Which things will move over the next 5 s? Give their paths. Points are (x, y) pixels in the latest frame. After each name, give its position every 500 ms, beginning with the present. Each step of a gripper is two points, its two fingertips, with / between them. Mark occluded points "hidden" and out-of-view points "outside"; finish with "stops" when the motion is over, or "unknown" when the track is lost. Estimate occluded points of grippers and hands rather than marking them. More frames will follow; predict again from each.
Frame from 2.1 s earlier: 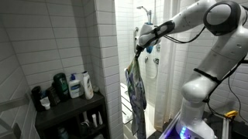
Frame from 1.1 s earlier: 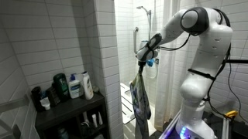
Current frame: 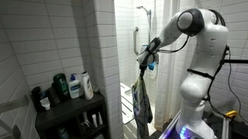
colorful patterned towel: (141, 107) (142, 108) (142, 110) (142, 112) (141, 114) (141, 114) (140, 116) (141, 118) stops
gripper: (142, 79)/(142, 79) (142, 80)/(141, 80) (142, 82)/(142, 82) (140, 85)/(140, 86) (136, 87)/(135, 88) (132, 88)/(132, 89) (129, 92)/(129, 93) (130, 98)/(130, 98) (131, 101)/(131, 101) (132, 102)/(132, 102) (131, 99)/(131, 99)

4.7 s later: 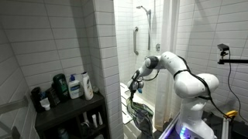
colorful patterned towel: (142, 117) (142, 117) (142, 117) (142, 117) (142, 118) (142, 119) (142, 120) (141, 121) (139, 122) stops
gripper: (131, 100)/(131, 100) (132, 99)/(132, 99) (132, 99)/(132, 99) (132, 99)/(132, 99) (131, 100)/(131, 100) (131, 102)/(132, 102) (132, 105)/(132, 105) (130, 107)/(130, 107) (123, 110)/(123, 110) (121, 110)/(122, 110) (131, 105)/(131, 105)

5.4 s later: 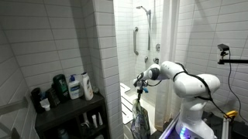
gripper: (138, 102)/(138, 102) (135, 102)/(135, 102) (125, 106)/(125, 106) (123, 106)/(123, 106) (134, 101)/(134, 102) (139, 99)/(140, 100) (131, 103)/(131, 103) (129, 107)/(129, 107) (133, 108)/(133, 109) (140, 107)/(140, 108) (138, 108)/(138, 109)

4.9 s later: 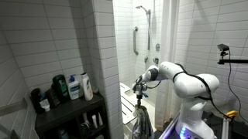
colorful patterned towel: (143, 124) (138, 125) (137, 124) (137, 121) (138, 119) (138, 119) (138, 118) (139, 117) (138, 115) (137, 112) (133, 107)
gripper: (139, 108)/(139, 108) (129, 112)/(130, 112) (130, 107)/(130, 107) (129, 100)/(129, 101) (129, 95)/(129, 96) (130, 96)/(130, 97) (131, 94)/(131, 95) (132, 92)/(132, 92) (133, 90)/(133, 91) (131, 84)/(132, 85) (127, 74)/(127, 74)

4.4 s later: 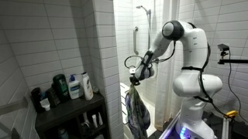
colorful patterned towel: (137, 113) (134, 108) (131, 103) (131, 102) (131, 100) (130, 95) (130, 92) (135, 90) (145, 92) (143, 96) (126, 100)
gripper: (132, 86)/(133, 86) (128, 76)/(128, 76) (124, 64)/(125, 65) (126, 59)/(126, 59) (126, 61)/(126, 62) (125, 51)/(125, 52) (127, 49)/(128, 50) (134, 48)/(134, 49) (145, 50)/(146, 50) (134, 54)/(134, 55) (123, 62)/(123, 63)

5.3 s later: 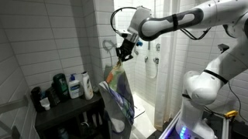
colorful patterned towel: (118, 102) (118, 102) (102, 100) (93, 96) (84, 93) (75, 93) (67, 96) (56, 98) (42, 98) (29, 99) (33, 104)
gripper: (119, 64)/(119, 64) (107, 62)/(108, 62) (95, 56)/(96, 57) (82, 44)/(84, 45) (70, 34)/(71, 35) (52, 34)/(54, 35) (46, 36)/(48, 37) (46, 31)/(48, 32) (18, 33)/(21, 34) (8, 34)/(11, 35) (8, 36)/(13, 37)

